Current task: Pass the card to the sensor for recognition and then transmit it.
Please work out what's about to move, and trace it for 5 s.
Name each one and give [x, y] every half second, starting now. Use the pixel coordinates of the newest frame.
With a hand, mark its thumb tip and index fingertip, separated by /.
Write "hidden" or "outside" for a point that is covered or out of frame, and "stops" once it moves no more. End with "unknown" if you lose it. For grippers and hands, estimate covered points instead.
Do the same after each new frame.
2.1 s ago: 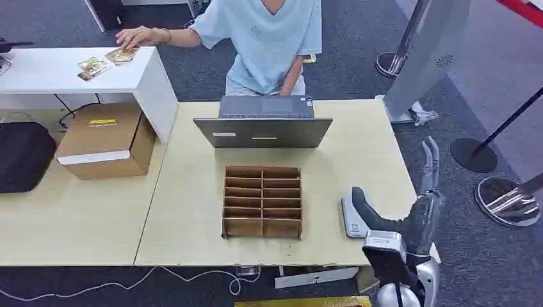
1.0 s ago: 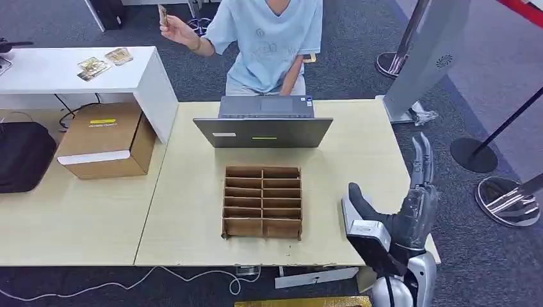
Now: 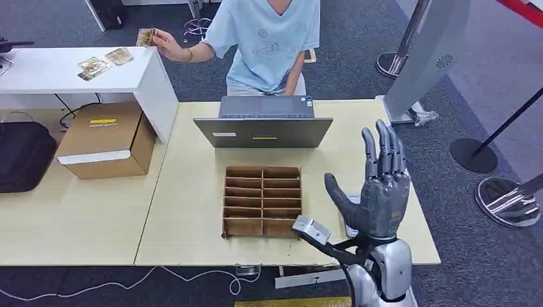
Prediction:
yellow patterned card: [148, 37] [195, 23] [269, 50] [285, 73] [293, 74] [296, 61] [321, 56] [363, 58] [415, 75] [428, 124] [424, 176]
robot hand: [328, 176]/[366, 130] [291, 135]/[297, 83] [290, 92]/[287, 32] [295, 92]/[287, 29] [301, 83]/[292, 36] [302, 68]/[296, 45] [330, 62]/[328, 48] [377, 64]/[378, 51] [428, 82]/[435, 70] [440, 129]/[448, 117] [437, 180]/[444, 167]
human hand on the left: [154, 38]/[154, 31] [194, 25]/[196, 16] [257, 49]/[261, 40] [273, 67]/[279, 61] [281, 68]/[287, 63] [283, 62]/[288, 57] [278, 46]/[281, 39] [268, 25]/[271, 16] [262, 76]/[260, 79] [259, 89]/[257, 95] [258, 88]/[256, 95]
human hand on the right: [280, 100]/[282, 108] [280, 100]/[282, 108] [281, 100]/[283, 108] [281, 100]/[283, 108] [281, 100]/[283, 108] [281, 100]/[283, 108] [281, 100]/[283, 108] [281, 100]/[283, 108] [277, 97]/[278, 105] [269, 93]/[269, 100] [262, 90]/[261, 97]

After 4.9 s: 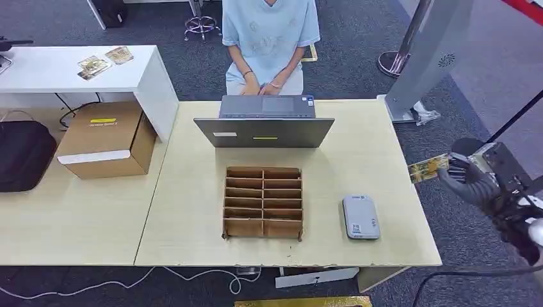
yellow patterned card: [429, 168] [405, 209] [389, 210] [369, 185] [362, 184] [361, 185] [364, 188] [370, 194] [369, 198] [363, 200] [360, 203]
robot hand: [442, 172]/[450, 159] [417, 211]/[423, 198] [400, 211]/[404, 199] [380, 186]/[382, 175] [372, 184]/[374, 173] [372, 185]/[373, 174] [373, 188]/[375, 177] [380, 194]/[381, 183] [379, 198]/[379, 187] [373, 200]/[373, 188] [370, 203]/[370, 192]

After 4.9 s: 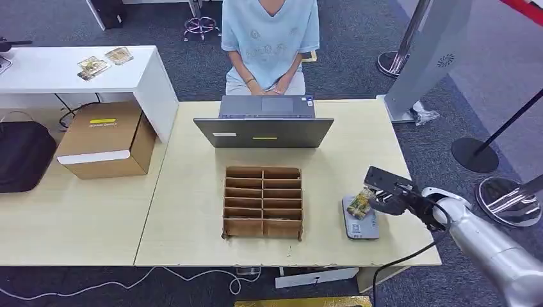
yellow patterned card: [361, 203] [357, 206] [359, 202] [365, 194] [372, 186] [375, 171] [372, 160] [384, 148] [402, 141] [385, 129] [350, 98]
robot hand: [371, 203]/[372, 192] [365, 205]/[365, 195] [367, 201]/[367, 191] [374, 193]/[376, 183] [381, 186]/[384, 175] [386, 172]/[391, 160] [383, 161]/[390, 151] [393, 153]/[401, 144] [411, 148]/[416, 140] [398, 137]/[395, 129] [367, 108]/[362, 98]

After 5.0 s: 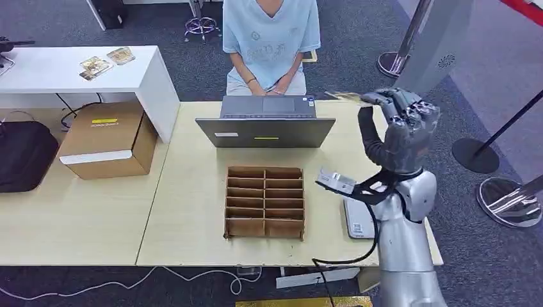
yellow patterned card: [350, 98] [330, 77] [311, 55] [291, 33] [300, 37] [318, 37] [327, 42] [327, 47] [319, 41] [243, 11] [142, 37]
robot hand: [367, 108]/[362, 98] [343, 84]/[339, 72] [320, 61]/[316, 47] [297, 37]/[294, 21] [307, 41]/[303, 25] [325, 40]/[322, 24] [333, 44]/[329, 28] [333, 48]/[329, 31] [333, 56]/[325, 10] [333, 68]/[331, 9] [416, 100]/[456, 19]
human hand on the left: [264, 91]/[261, 97] [264, 88]/[261, 95] [263, 86]/[261, 93] [263, 84]/[261, 92] [270, 68]/[273, 75] [287, 42]/[286, 63] [309, 40]/[311, 54] [316, 45]/[321, 53] [311, 39]/[316, 47] [239, 16]/[250, 22] [154, 33]/[145, 30]

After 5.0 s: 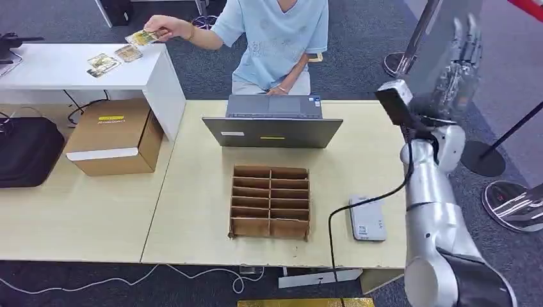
yellow patterned card: [142, 37] [142, 51] [141, 52] [143, 51] [143, 51] [143, 51] [143, 51] [141, 52] stops
robot hand: [416, 100]/[456, 19] [440, 231]/[471, 178] [344, 210]/[376, 178] [309, 239]/[316, 190] [305, 243]/[308, 198] [302, 238]/[304, 188] [293, 239]/[293, 189] [288, 240]/[284, 189] [288, 240]/[286, 191] [292, 241]/[291, 194] [294, 242]/[293, 195]
human hand on the left: [154, 33]/[145, 30] [219, 10]/[212, 4] [268, 3]/[273, 1] [281, 6]/[286, 8] [266, 90]/[264, 95] stops

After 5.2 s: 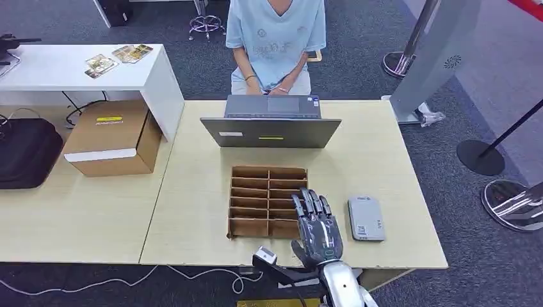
robot hand: [294, 243]/[294, 196] [295, 243]/[295, 196] [295, 243]/[296, 197] [295, 242]/[296, 197] [296, 240]/[296, 199] [296, 239]/[296, 202] [295, 239]/[295, 204] [291, 240]/[291, 205] [287, 240]/[287, 207] [285, 237]/[284, 212] [283, 234]/[282, 216]

